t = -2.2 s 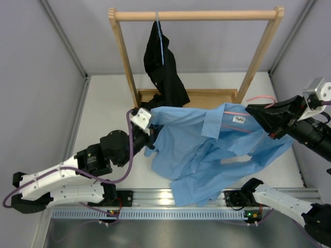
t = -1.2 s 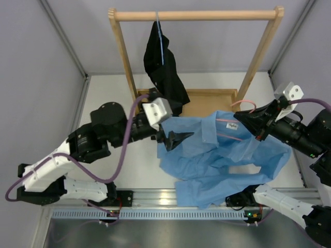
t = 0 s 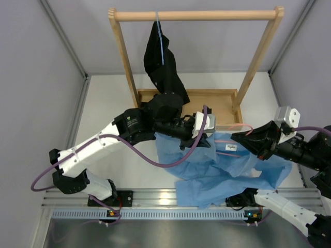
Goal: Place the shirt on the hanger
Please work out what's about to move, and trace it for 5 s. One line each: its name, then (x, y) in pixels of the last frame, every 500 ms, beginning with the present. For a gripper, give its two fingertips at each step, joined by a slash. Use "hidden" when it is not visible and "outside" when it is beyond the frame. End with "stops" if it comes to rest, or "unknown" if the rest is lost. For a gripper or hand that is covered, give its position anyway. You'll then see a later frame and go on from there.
light blue shirt: (219, 168) (214, 171) (212, 172) (211, 171) (212, 169) (213, 168) (229, 161) (250, 150) (233, 126) (245, 96) (239, 98)
pink wire hanger: (232, 145) (227, 154) (228, 160) (229, 160) (226, 154) (226, 150) (252, 138) (288, 126) (252, 70) (284, 49) (273, 57)
robot's left gripper: (210, 145)/(210, 146) (206, 151)/(206, 152) (208, 157)/(207, 158) (208, 154)/(208, 155) (204, 151)/(203, 152) (203, 147)/(203, 148) (190, 105)/(197, 131) (143, 102)/(161, 120) (143, 125)/(159, 139) (137, 125)/(154, 138) (136, 125)/(153, 139)
robot's right gripper: (231, 135)/(231, 134) (240, 152)/(246, 136) (241, 171)/(242, 162) (252, 173)/(258, 154) (249, 173)/(254, 158) (240, 163)/(240, 162) (262, 155)/(263, 154) (308, 147)/(308, 146) (256, 93)/(257, 93) (283, 74)/(284, 74) (265, 87)/(266, 87)

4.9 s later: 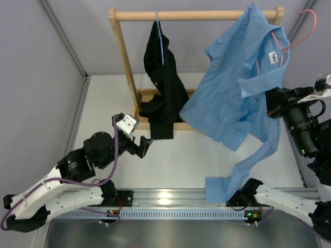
light blue shirt: (239, 96) (237, 107) (228, 113) (225, 106) (219, 102) (218, 105) stops
pink wire hanger: (274, 55) (264, 70) (241, 63) (235, 47) (232, 40) (231, 45) stops
robot's left gripper: (136, 125)/(153, 139) (136, 126)/(153, 140) (136, 126)/(153, 140) (114, 118)/(135, 126) (95, 116)/(117, 115) (98, 116)/(119, 117) (99, 117)/(120, 117) (99, 116)/(121, 116) (93, 122)/(113, 118) (93, 131)/(113, 125) (97, 131)/(116, 126)
robot's right gripper: (265, 84)/(266, 84) (258, 98)/(258, 98) (235, 91)/(236, 91) (231, 67)/(232, 67) (220, 61)/(221, 61) (222, 66)/(223, 66) (218, 67)/(220, 68) (215, 67)/(234, 67) (246, 106)/(271, 105) (250, 128)/(274, 129) (250, 130)/(274, 131)

